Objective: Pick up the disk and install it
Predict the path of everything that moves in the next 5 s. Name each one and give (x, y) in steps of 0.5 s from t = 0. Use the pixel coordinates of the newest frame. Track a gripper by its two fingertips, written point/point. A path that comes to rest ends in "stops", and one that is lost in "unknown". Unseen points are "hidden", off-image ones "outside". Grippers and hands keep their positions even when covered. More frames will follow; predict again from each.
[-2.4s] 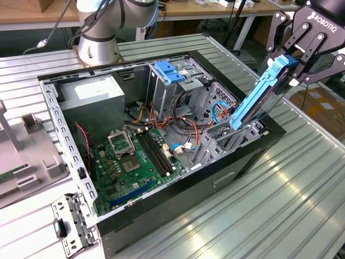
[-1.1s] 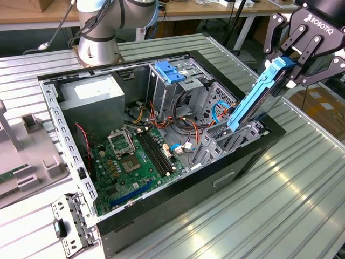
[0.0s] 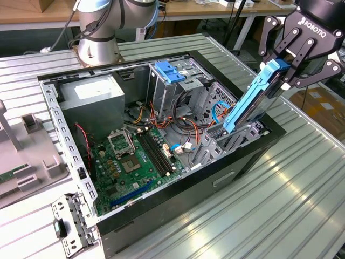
hard disk in blue caddy: (260, 94) (256, 95) (252, 97) (248, 98) (246, 99) (244, 101) (243, 102) (241, 103) (241, 104) stops
gripper: (259, 85)/(270, 95) (255, 86)/(266, 96) (251, 86)/(261, 96) (248, 88)/(258, 98) (246, 89)/(256, 99) (245, 91)/(254, 101) (242, 93)/(252, 102) (241, 94)/(250, 103) (241, 95)/(249, 104) (240, 96)/(249, 106) (238, 99)/(247, 108)

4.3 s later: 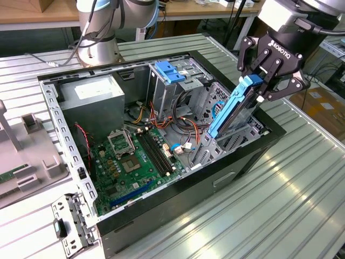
hard disk in blue caddy: (240, 105) (240, 106) (240, 107) (239, 108) (239, 109) (238, 110) (226, 129) (218, 140) stops
gripper: (240, 96)/(249, 105) (239, 98)/(248, 107) (238, 100)/(247, 109) (237, 101)/(246, 110) (236, 102)/(245, 112) (236, 103)/(245, 112) (235, 102)/(245, 113) (235, 102)/(246, 114) (239, 107)/(241, 110) stops

